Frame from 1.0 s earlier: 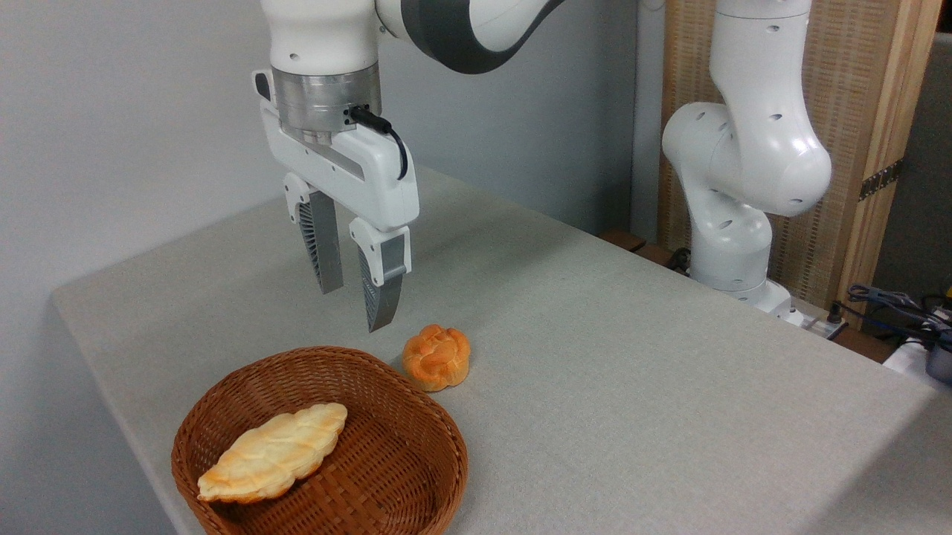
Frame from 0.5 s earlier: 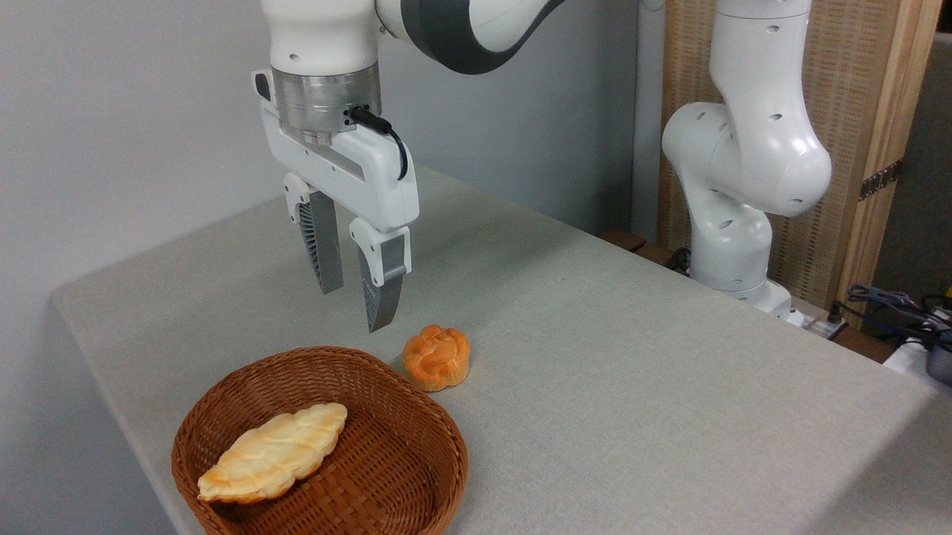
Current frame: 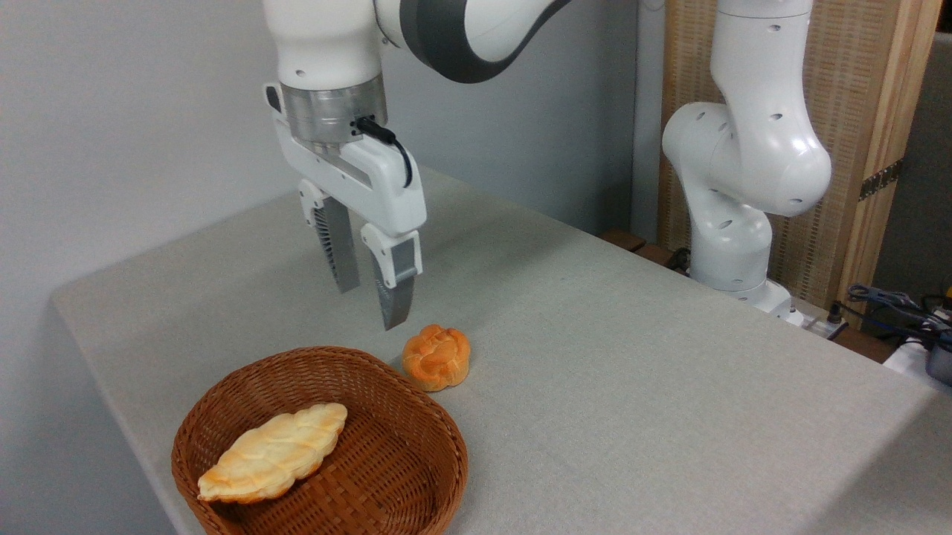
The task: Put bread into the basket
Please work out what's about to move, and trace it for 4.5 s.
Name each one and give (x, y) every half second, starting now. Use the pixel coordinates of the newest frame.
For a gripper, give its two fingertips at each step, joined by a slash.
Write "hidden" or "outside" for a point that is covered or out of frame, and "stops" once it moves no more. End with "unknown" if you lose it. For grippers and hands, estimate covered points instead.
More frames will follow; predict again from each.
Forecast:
round orange bread roll: (437, 358) (437, 358) (437, 358) (435, 355) (432, 348) (425, 341) (381, 315) (332, 336) (344, 388) (347, 406)
robot gripper: (348, 290)/(394, 327) (402, 300)/(448, 334) (407, 327)/(451, 359) (414, 343)/(456, 374) (411, 345)/(447, 373) (410, 343)/(431, 360) (364, 314)/(387, 333) (309, 324)/(338, 349) (292, 330)/(332, 369) (314, 302)/(361, 343)

